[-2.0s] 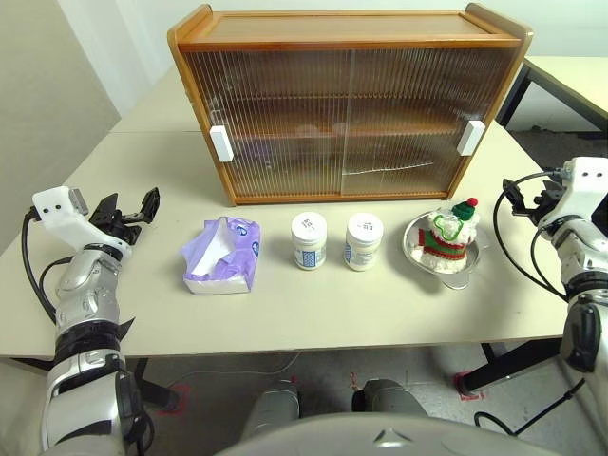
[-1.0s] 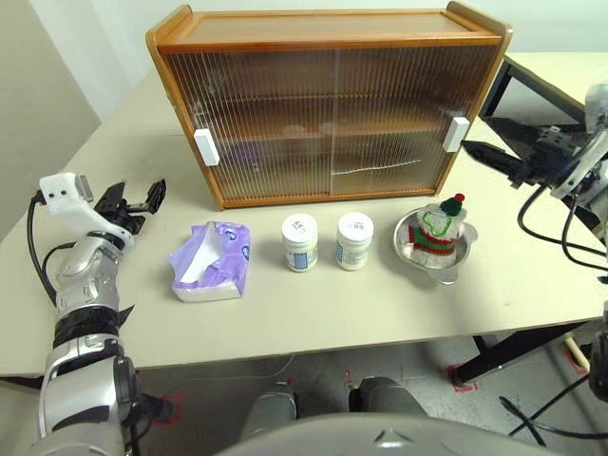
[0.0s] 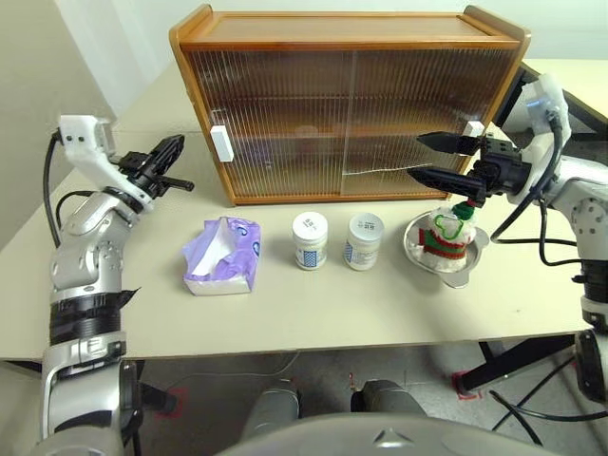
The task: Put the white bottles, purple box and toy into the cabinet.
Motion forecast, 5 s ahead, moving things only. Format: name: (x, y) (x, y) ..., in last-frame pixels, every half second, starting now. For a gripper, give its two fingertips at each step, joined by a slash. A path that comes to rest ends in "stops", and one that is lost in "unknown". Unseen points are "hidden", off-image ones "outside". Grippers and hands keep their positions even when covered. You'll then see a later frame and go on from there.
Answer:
ribbed glass sliding door: (277, 120) (280, 120) (282, 120) (284, 120) (306, 119) (336, 118) (367, 118) (387, 117) (390, 117) (397, 117) (398, 116)
left gripper: (181, 135)/(183, 136) (194, 140)/(197, 142) (207, 146)/(210, 148) (218, 149)/(220, 152) (237, 145)/(240, 148) (265, 141)/(267, 143) (295, 141)/(296, 143) (314, 138)/(316, 141) (292, 120)/(294, 122) (225, 143)/(247, 159) (189, 197)/(220, 218)
right gripper: (407, 171)/(416, 138) (408, 171)/(418, 138) (409, 172)/(420, 139) (411, 172)/(423, 140) (415, 170)/(427, 139) (415, 170)/(427, 138) (414, 169)/(427, 137) (414, 168)/(427, 137) (410, 169)/(421, 138) (399, 170)/(407, 139) (391, 170)/(398, 139)

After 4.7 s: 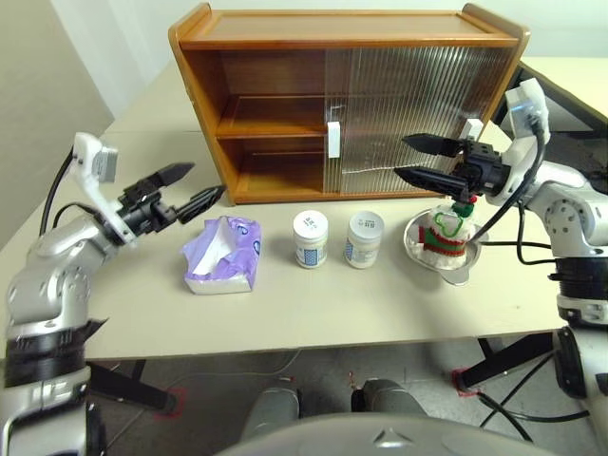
ribbed glass sliding door: (400, 117) (397, 116) (395, 116) (394, 116) (393, 117) (393, 117) (393, 119) (392, 118) (391, 117) (390, 117) (386, 117)
purple tissue pack: (223, 256) (220, 256) (219, 256) (220, 256) (221, 256) (214, 258) (203, 262) (200, 265) (198, 266) (196, 267) (191, 268)
white bottle: (311, 239) (307, 240) (305, 240) (305, 240) (304, 240) (304, 240) (304, 240) (304, 241) (303, 242) (301, 244) (298, 244)
white bottle: (364, 239) (361, 241) (359, 241) (358, 241) (357, 241) (358, 241) (358, 241) (358, 242) (357, 243) (355, 244) (352, 244)
left gripper: (195, 164)/(226, 187) (186, 218)/(217, 239) (189, 243)/(213, 259) (199, 248)/(213, 258) (209, 253)/(213, 257) (217, 216)/(219, 218) (225, 157)/(226, 160) (207, 160)/(218, 167) (172, 215)/(196, 234) (167, 257)/(193, 283) (175, 269)/(205, 296)
right gripper: (393, 170)/(401, 139) (389, 170)/(396, 139) (388, 169)/(394, 138) (388, 167)/(395, 136) (388, 166)/(395, 134) (387, 164)/(395, 133) stops

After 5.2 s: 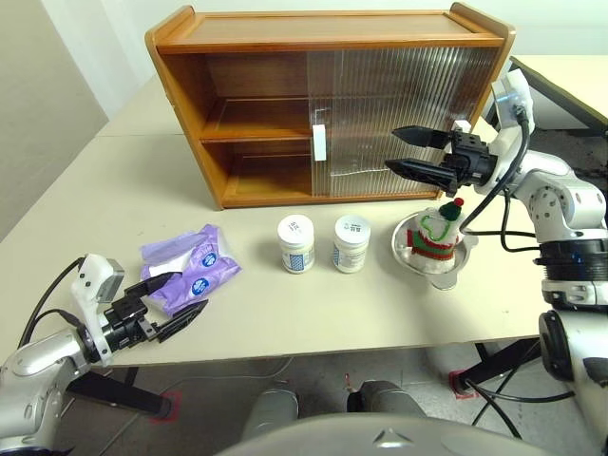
purple tissue pack: (189, 269) (192, 270) (191, 271) (190, 272) (192, 273) (194, 270) (211, 207) (231, 130) (236, 107) stops
left gripper: (176, 273)/(208, 300) (194, 273)/(199, 277) (193, 266)/(197, 269) (181, 278)/(203, 301) (182, 279)/(203, 298) (185, 279)/(203, 284) (205, 216)/(219, 219) (229, 138)/(240, 140) (239, 111)/(249, 113) (246, 97)/(259, 99) (247, 83)/(284, 82)

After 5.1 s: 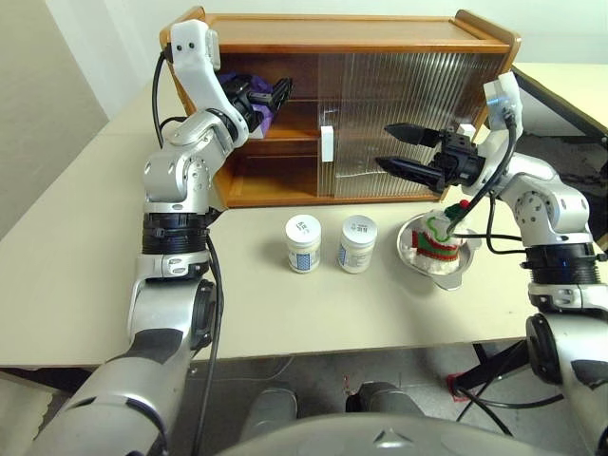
ribbed glass sliding door: (391, 121) (391, 121) (397, 122) (397, 122) (396, 122) (395, 122) (395, 122) (392, 121) (388, 120) (385, 119) (379, 118)
purple tissue pack: (239, 105) (241, 105) (247, 105) (247, 105) (251, 101) (256, 99) (256, 99) (251, 99) (247, 99) (242, 99) (238, 100)
left gripper: (247, 80)/(290, 79) (236, 101)/(275, 109) (235, 136)/(238, 138) (240, 125)/(244, 126) (256, 112)/(264, 115) (275, 99)/(288, 104) (243, 153)/(275, 175) (254, 188)/(278, 216) (267, 211)/(286, 242) (279, 234)/(295, 268) (283, 237)/(299, 269)
right gripper: (374, 159)/(384, 127) (374, 158)/(383, 126) (373, 160)/(382, 129) (374, 159)/(383, 126) (376, 157)/(385, 126) (378, 157)/(388, 124) (378, 158)/(387, 125) (380, 156)/(389, 124) (383, 153)/(392, 121) (386, 151)/(396, 118) (389, 152)/(399, 118)

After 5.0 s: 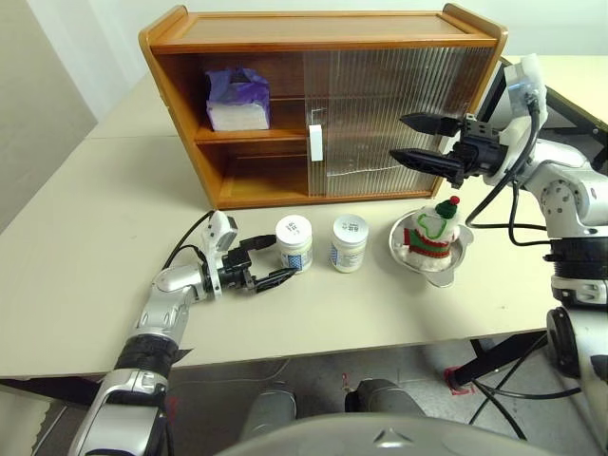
white bottle: (295, 244) (294, 242) (293, 237) (279, 202) (263, 172) (266, 171) (270, 165) (269, 168) (270, 169) (273, 169) (275, 169)
left gripper: (283, 237)/(298, 269) (287, 238)/(302, 265) (287, 234)/(303, 258) (273, 203)/(293, 223) (255, 176)/(280, 187) (255, 176)/(282, 184) (259, 169)/(286, 174) (257, 171)/(285, 178) (252, 171)/(286, 177) (251, 173)/(273, 176) (250, 174)/(260, 176)

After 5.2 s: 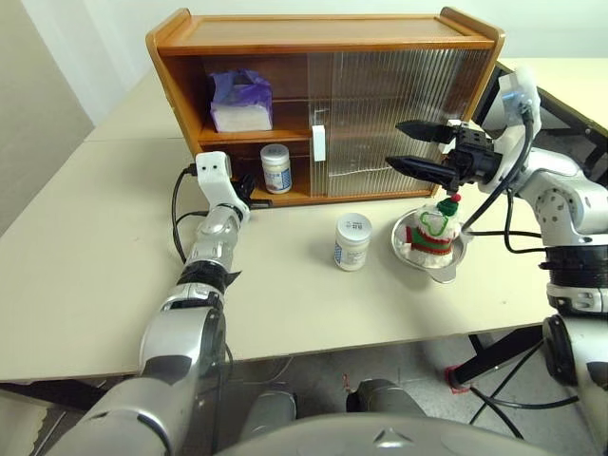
ribbed glass sliding door: (381, 119) (381, 119) (379, 118) (376, 118) (377, 118) (382, 119) (383, 119) (378, 118) (374, 118) (371, 118) (369, 118)
purple tissue pack: (241, 102) (242, 102) (239, 102) (235, 103) (235, 103) (240, 102) (242, 102) (237, 102) (232, 103) (230, 104) (227, 105)
white bottle: (276, 169) (278, 168) (285, 168) (294, 167) (298, 167) (304, 167) (305, 166) (302, 166) (299, 166) stops
left gripper: (249, 175)/(254, 176) (258, 171)/(263, 172) (268, 171)/(272, 173) (276, 172)/(280, 174) (283, 167)/(287, 169) (266, 180)/(290, 189) (288, 207)/(312, 230) (317, 230)/(331, 263) (328, 236)/(339, 269) (335, 234)/(347, 265) (343, 233)/(355, 260)

